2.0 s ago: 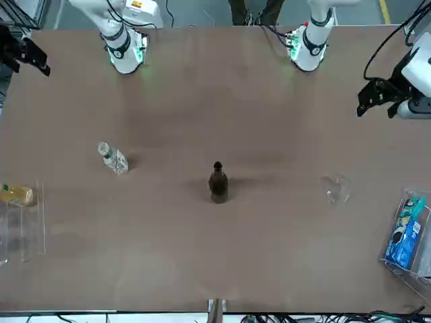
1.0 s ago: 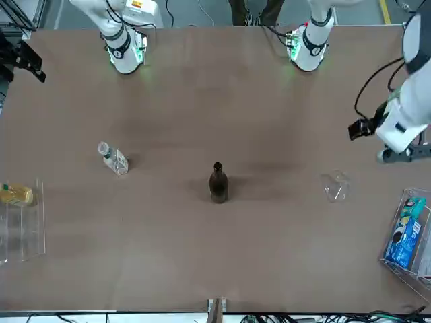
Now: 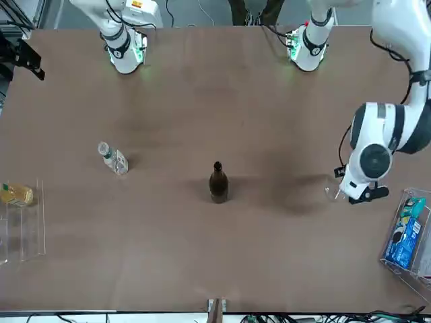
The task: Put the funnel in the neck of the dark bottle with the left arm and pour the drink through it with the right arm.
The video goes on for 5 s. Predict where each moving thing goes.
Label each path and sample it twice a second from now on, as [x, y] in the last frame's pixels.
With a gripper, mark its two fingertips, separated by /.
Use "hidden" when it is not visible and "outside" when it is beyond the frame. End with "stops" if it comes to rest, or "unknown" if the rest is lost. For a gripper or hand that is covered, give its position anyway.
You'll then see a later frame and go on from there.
clear funnel: [336, 187] hidden hidden hidden hidden hidden hidden [297, 150] [259, 129] [227, 115] [216, 128]
left gripper: [42, 79]/[11, 80] [44, 76]/[12, 76] [44, 73]/[13, 73] [44, 73]/[13, 73] [44, 73]/[13, 73] [44, 73]/[12, 73] [43, 74]/[12, 74] [41, 76]/[11, 79] [35, 80]/[9, 92] [33, 88]/[11, 108] [46, 109]/[31, 137]
right gripper: [337, 176]/[357, 180] [335, 181]/[353, 186] [334, 185]/[349, 190] [335, 186]/[345, 189] [333, 182]/[340, 185] [328, 172]/[335, 175] [324, 161]/[329, 164] [306, 146]/[311, 150] [269, 125]/[274, 129] [236, 110]/[242, 114] [222, 120]/[228, 124]

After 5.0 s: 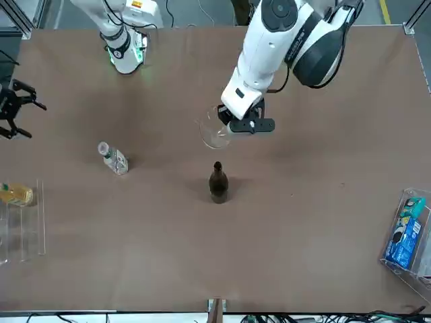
clear funnel: [216, 128] [219, 140] [219, 146] [219, 149] [219, 151] [218, 153] stops
left gripper: [46, 109]/[31, 137] [66, 128]/[57, 156] [81, 137]/[74, 164] [94, 143]/[90, 169] [100, 144]/[97, 171] [104, 144]/[103, 173] [108, 143]/[109, 175] [113, 147]/[115, 174] [116, 150]/[119, 170] stops
right gripper: [222, 120]/[228, 124] [227, 130]/[232, 135] [227, 135]/[232, 140] [226, 139]/[231, 143] [225, 141]/[231, 146] [225, 143]/[231, 148] [224, 146]/[231, 150] [221, 145]/[235, 152] [234, 161]/[251, 161] [244, 175]/[262, 174] [251, 184]/[268, 190]

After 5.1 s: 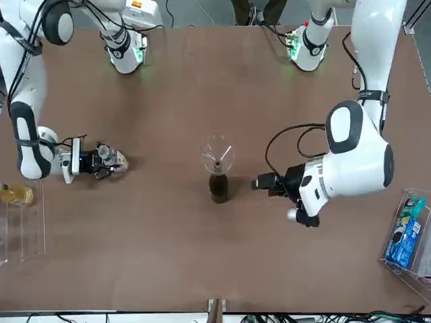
clear plastic drink bottle: [113, 159] [104, 157] [104, 151] [108, 142] [121, 125] [140, 105] [161, 84] [174, 81] [175, 83] [180, 86] [185, 89]
left gripper: [114, 151]/[119, 168] [108, 148]/[109, 166] [106, 141]/[106, 161] [112, 131]/[109, 153] [128, 114]/[120, 135] [148, 94]/[135, 113] [169, 73]/[153, 90] [182, 70]/[165, 84] [183, 72]/[166, 84] [188, 76]/[171, 85] [193, 79]/[176, 87]
right gripper: [253, 186]/[269, 193] [275, 180]/[290, 199] [247, 166]/[254, 202] [242, 167]/[241, 203] [234, 158]/[229, 192] [224, 145]/[218, 178] [224, 141]/[217, 174] [223, 141]/[216, 174] [222, 141]/[215, 174] [221, 143]/[215, 174] [220, 144]/[215, 175]

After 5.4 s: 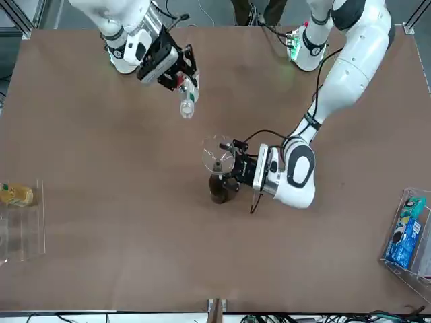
clear plastic drink bottle: [189, 92] [196, 100] [203, 107] [210, 106] [216, 106] [218, 108] [220, 108] stops
left gripper: [197, 82]/[181, 87] [204, 89]/[188, 92] [211, 96]/[195, 97] [217, 94]/[201, 95] [223, 92]/[206, 94] [226, 96]/[209, 96] [228, 98]/[212, 98] stops

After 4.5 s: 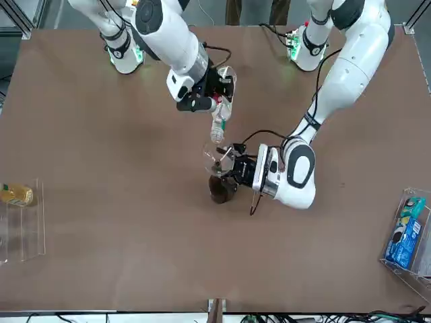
clear plastic drink bottle: [223, 104] [222, 106] [218, 108] [204, 129] [170, 142] [133, 153] [102, 160] [96, 155] [101, 157] [110, 159] [119, 158]
left gripper: [231, 98]/[215, 96] [230, 98]/[214, 97] [226, 97]/[209, 95] [212, 116]/[195, 116] [178, 130]/[162, 135] [140, 141]/[125, 153] [109, 149]/[96, 167] [100, 145]/[92, 166] [105, 147]/[103, 167] [111, 149]/[115, 168] [118, 149]/[123, 166]
right gripper: [216, 149]/[213, 173] [216, 149]/[213, 173] [217, 148]/[213, 174] [221, 146]/[216, 180] [250, 151]/[245, 186] [285, 158]/[281, 191] [316, 158]/[314, 191] [328, 132]/[339, 167] [334, 128]/[348, 138] [338, 138]/[359, 136] [352, 133]/[380, 137]

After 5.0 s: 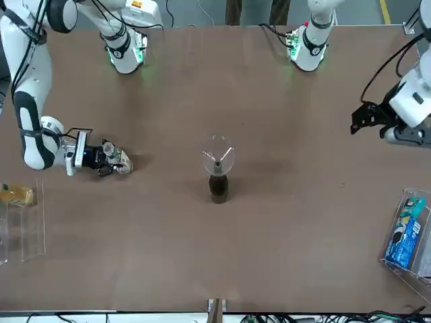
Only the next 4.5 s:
left gripper: [118, 149]/[123, 166] [116, 148]/[122, 166] [117, 147]/[122, 167] [118, 146]/[121, 168] [113, 144]/[115, 168] [106, 143]/[107, 169] [95, 140]/[92, 167] [72, 129]/[67, 157] [62, 131]/[50, 151] [58, 120]/[35, 130]
right gripper: [352, 133]/[380, 137] [374, 118]/[405, 123] [368, 122]/[399, 125] [363, 125]/[393, 127] [363, 126]/[394, 127] [366, 126]/[396, 127] stops

